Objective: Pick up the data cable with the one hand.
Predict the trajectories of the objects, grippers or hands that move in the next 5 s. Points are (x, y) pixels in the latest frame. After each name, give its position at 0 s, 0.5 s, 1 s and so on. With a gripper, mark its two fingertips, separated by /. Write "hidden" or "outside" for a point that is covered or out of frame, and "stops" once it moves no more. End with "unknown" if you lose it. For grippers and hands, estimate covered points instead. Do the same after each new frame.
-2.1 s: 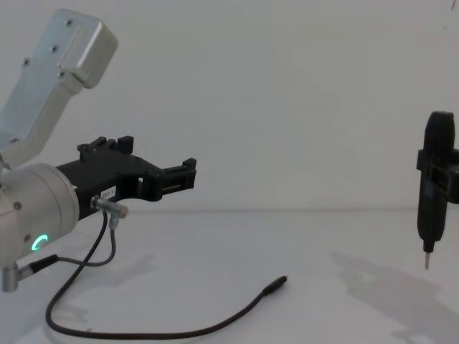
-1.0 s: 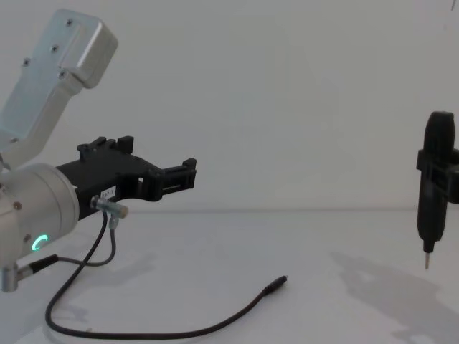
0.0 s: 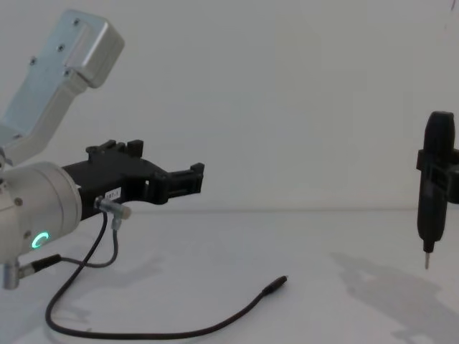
left gripper: (138, 148)/(199, 171) (162, 171)/(218, 199) (161, 213)/(207, 254) (147, 264)/(179, 324) (137, 283)/(167, 343) (141, 274)/(176, 333) (141, 285)/(180, 338) (156, 273)/(198, 317) (155, 285)/(199, 330) (154, 297)/(199, 342) (155, 304)/(196, 343)

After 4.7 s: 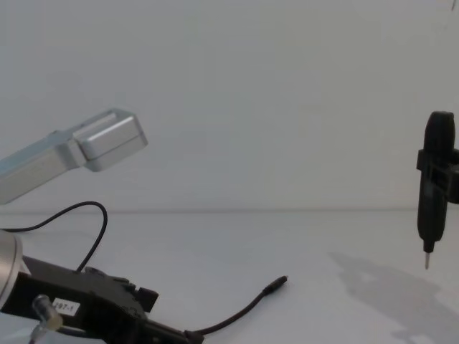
black data cable: (123, 291) (123, 291) (116, 286) (112, 282) (115, 279) (125, 263) (141, 236) (160, 212) (168, 203) (172, 198) (172, 197)
black voltage tester pen: (435, 183) (435, 183) (435, 183) (435, 183) (435, 173) (431, 143) (421, 111) (402, 93) (397, 62) (399, 38) (400, 23)
left gripper: (153, 300)/(199, 343) (156, 307)/(194, 343) (161, 312)/(180, 333) (164, 315)/(172, 327) (168, 309)/(174, 320) (179, 284)/(185, 296) (191, 245)/(198, 258) (204, 207)/(209, 220) (209, 193)/(215, 207) (212, 185)/(218, 200) (213, 184)/(219, 199)
right gripper: (421, 161)/(439, 156) (421, 161)/(439, 156) (421, 161)/(439, 156) (421, 161)/(439, 156) (422, 150)/(439, 146) (422, 118)/(438, 116) (416, 81)/(430, 82) (397, 63)/(412, 63) (392, 31)/(407, 33) (395, 7)/(410, 8) (396, 0)/(411, 0)

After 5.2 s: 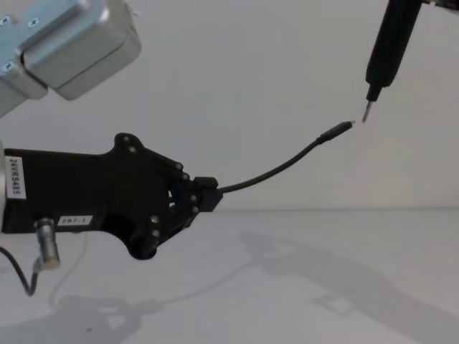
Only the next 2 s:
black voltage tester pen: (399, 19) (393, 23) (388, 24) (384, 23) (384, 21)
right gripper: (394, 0)/(410, 0) (389, 0)/(404, 0) (384, 0)/(399, 0) (380, 0)/(395, 0) (379, 0)/(394, 0)

